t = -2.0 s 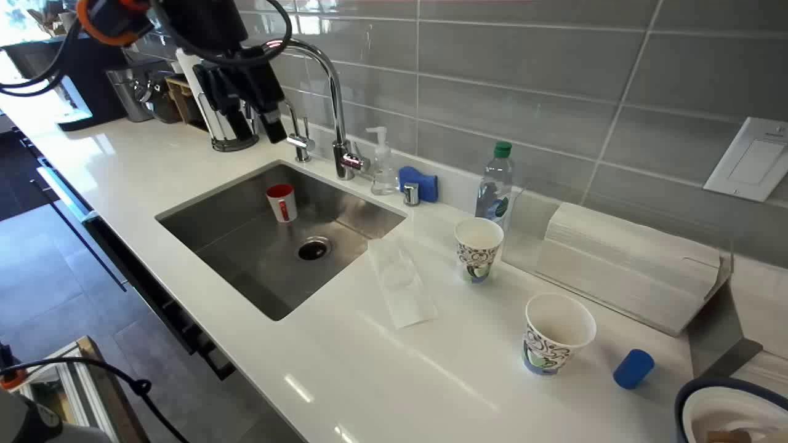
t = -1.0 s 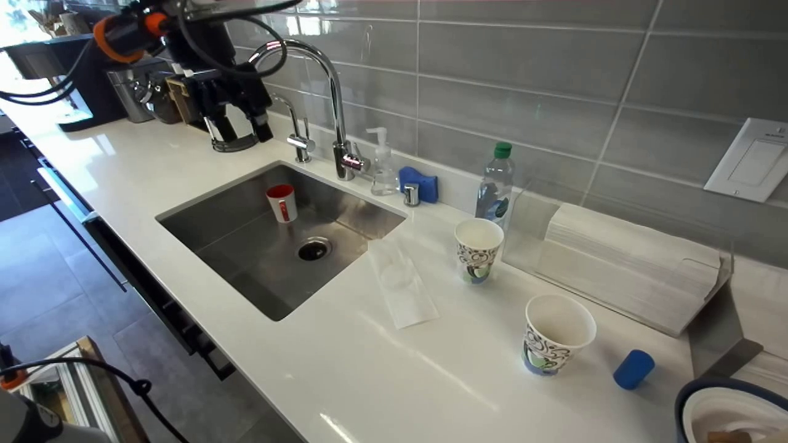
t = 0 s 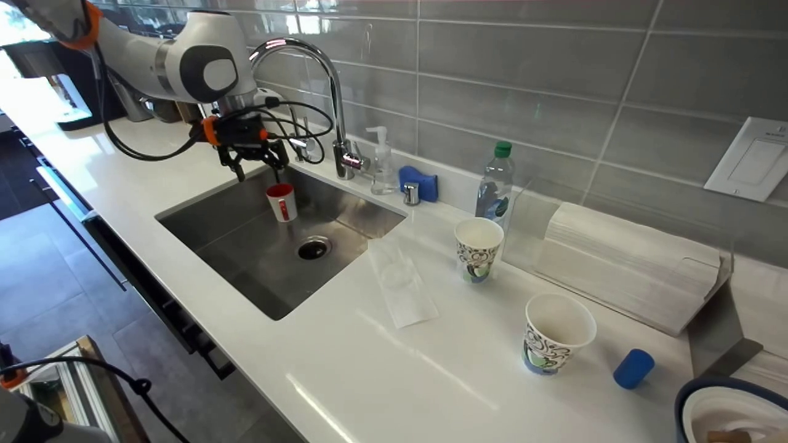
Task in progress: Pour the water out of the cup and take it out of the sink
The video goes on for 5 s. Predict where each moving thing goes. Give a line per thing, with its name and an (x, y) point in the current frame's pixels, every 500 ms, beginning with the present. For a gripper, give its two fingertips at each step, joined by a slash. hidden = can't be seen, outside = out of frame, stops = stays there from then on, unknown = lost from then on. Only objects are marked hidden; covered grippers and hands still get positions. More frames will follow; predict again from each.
gripper: (278, 181)/(244, 180) (289, 192)/(255, 193) (290, 193)/(257, 196) (292, 205)/(259, 207) (294, 212)/(264, 214) (297, 211)/(268, 214) (297, 208)/(269, 212) (297, 209)/(273, 212) (289, 214)/(280, 215) stops

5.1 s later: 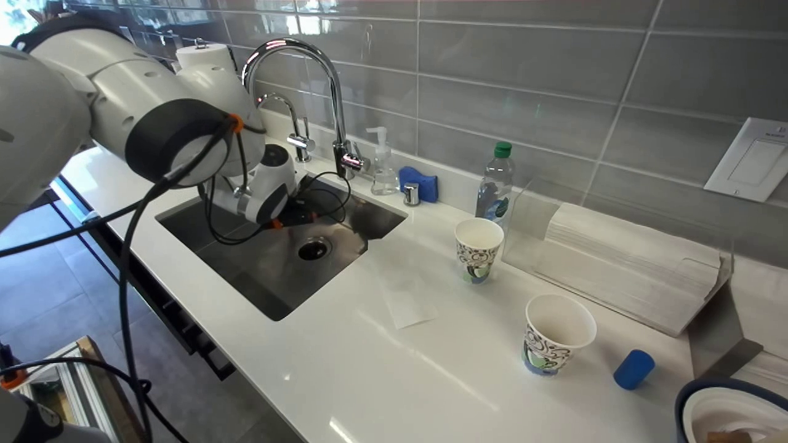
white and red mug: hidden hidden (300, 228) (304, 241) (304, 241) (303, 239) (289, 231) (275, 223) (262, 223) hidden hidden
gripper: (288, 217)/(283, 218) (287, 227)/(281, 227) (289, 227)/(283, 227) (291, 228)/(285, 228) (291, 228)/(284, 228) (290, 228)/(284, 228) (281, 226)/(274, 226) (261, 207)/(255, 208) (248, 211)/(242, 212) (256, 208)/(249, 209) (272, 203)/(266, 204)

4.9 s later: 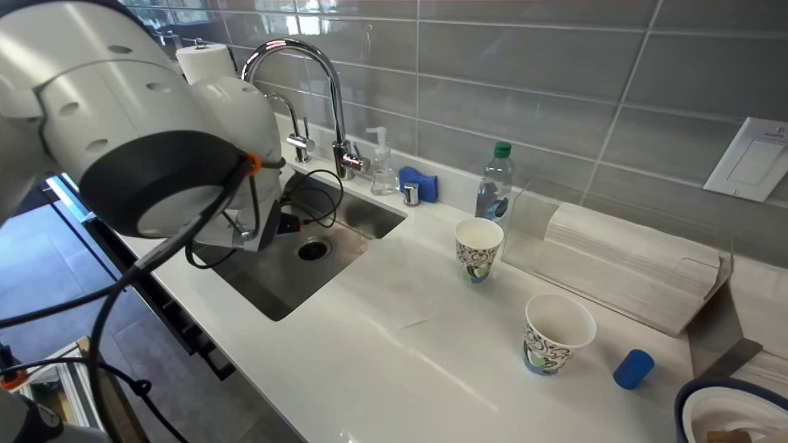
white and red mug: hidden hidden (297, 202) (298, 224) (301, 227) (311, 225) (311, 224) (312, 222) (313, 216) stops
gripper: (270, 204)/(263, 205) (286, 196)/(280, 197) (289, 195)/(283, 195) (287, 204)/(280, 205) (289, 208)/(282, 210) (301, 203)/(294, 205) (304, 202)/(296, 205) (306, 203)/(299, 206) (312, 199)/(305, 201) (314, 196)/(308, 198) (316, 192)/(309, 193)

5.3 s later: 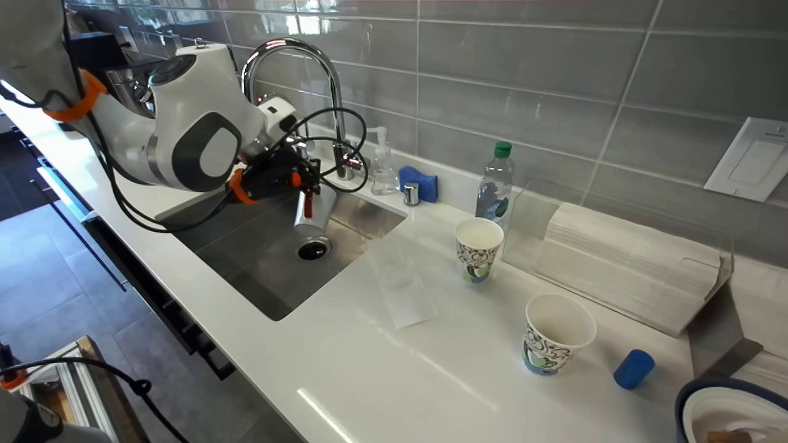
white and red mug: (314, 210) (338, 211) (365, 216) (393, 222) (405, 221) (406, 225) (403, 225) (398, 228) (390, 233) (382, 237) (379, 240)
gripper: (318, 191)/(311, 192) (335, 189)/(328, 190) (368, 200)/(361, 200) (399, 200)/(391, 200) (411, 205)/(403, 204) (407, 208)/(400, 207) (402, 205)/(395, 205) (396, 214)/(390, 213) (378, 222)/(373, 220) (367, 255)/(362, 253) (369, 265)/(365, 262)

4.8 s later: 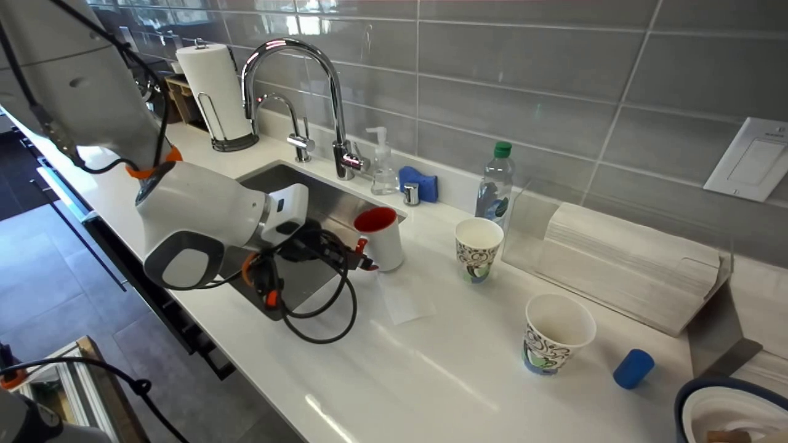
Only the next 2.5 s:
gripper: (369, 264)/(365, 261) (370, 269)/(364, 263) (365, 284)/(349, 267) (350, 278)/(329, 257) (323, 260)/(296, 240) (306, 214)/(277, 199)

